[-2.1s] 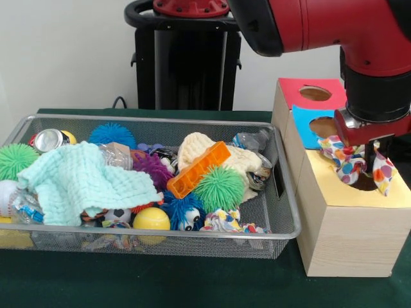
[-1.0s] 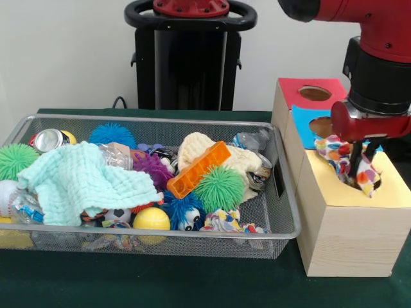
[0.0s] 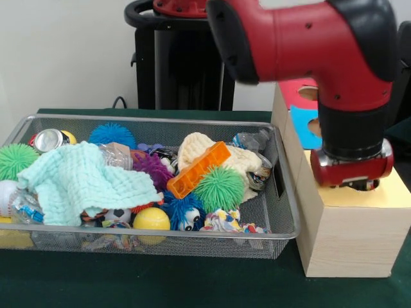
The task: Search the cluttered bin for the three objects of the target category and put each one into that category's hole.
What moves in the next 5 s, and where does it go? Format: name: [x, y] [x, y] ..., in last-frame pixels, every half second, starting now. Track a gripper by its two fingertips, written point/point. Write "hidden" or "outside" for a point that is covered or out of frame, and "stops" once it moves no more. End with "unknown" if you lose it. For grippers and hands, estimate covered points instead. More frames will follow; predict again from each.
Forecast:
polka-dot cloth: [357, 184] hidden hidden hidden hidden [359, 182] [358, 180] [358, 175] [358, 172] stops
gripper: [347, 213]/[347, 213] [355, 218]/[355, 218] [362, 216]/[354, 218] [364, 215]/[353, 218] [362, 213]/[350, 215] [360, 209]/[345, 212] [361, 207]/[344, 210] [361, 195]/[344, 199] [365, 181]/[347, 185] [358, 174]/[329, 179] [360, 178]/[332, 183]

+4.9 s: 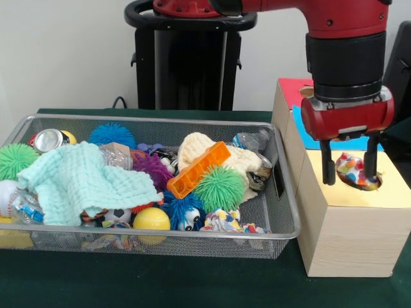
gripper: [359, 177]/[330, 182] [362, 184]/[335, 189] [358, 177]/[332, 183] [357, 176]/[331, 182] [356, 175]/[330, 181] [356, 174]/[330, 180] [355, 174]/[330, 180] [352, 176]/[329, 180] [372, 193]/[346, 194] [367, 162]/[340, 159] [342, 150]/[314, 147]

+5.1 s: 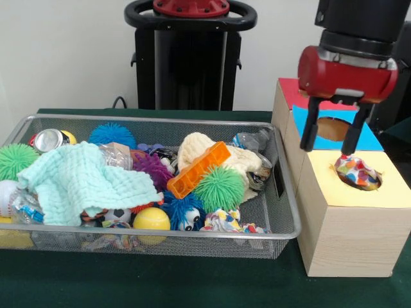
gripper: [336, 152]/[307, 149] [299, 176]/[299, 176] [301, 180]/[301, 180] [299, 151]/[299, 151] [318, 135]/[318, 135] [332, 144]/[332, 144] [343, 147]/[343, 147] [355, 152]/[355, 152] [350, 158]/[350, 158] [342, 167]/[342, 167] [341, 174]/[341, 174]

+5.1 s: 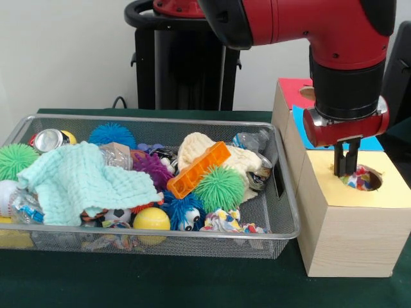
gripper: [342, 175]/[342, 175] [357, 193]/[357, 193] [358, 205]/[358, 205] [361, 199]/[361, 199] [362, 190]/[362, 190] [355, 162]/[355, 162] [334, 155]/[334, 155] [306, 152]/[306, 152] [264, 152]/[264, 152] [204, 161]/[204, 161] [187, 179]/[187, 179]

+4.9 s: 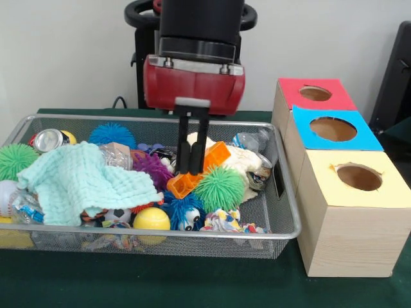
gripper: [183, 172]/[183, 172] [207, 184]/[207, 184] [263, 189]/[228, 192] [273, 188]/[239, 191] [284, 182]/[252, 185] [288, 184]/[259, 187] [268, 182]/[241, 183] [248, 186]/[221, 186] [235, 203]/[207, 203] [232, 205]/[205, 206] [229, 209]/[202, 210]

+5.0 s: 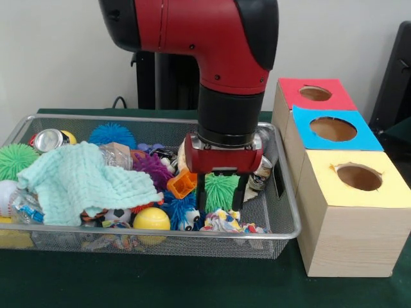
gripper: [225, 209]/[199, 210] [199, 205]/[173, 206] [203, 214]/[177, 216] [240, 213]/[214, 218] [267, 214]/[242, 220] [270, 204]/[247, 211] [260, 198]/[238, 204] [253, 200]/[231, 204] [249, 213]/[226, 217] [229, 219]/[205, 221] [215, 215]/[191, 217]

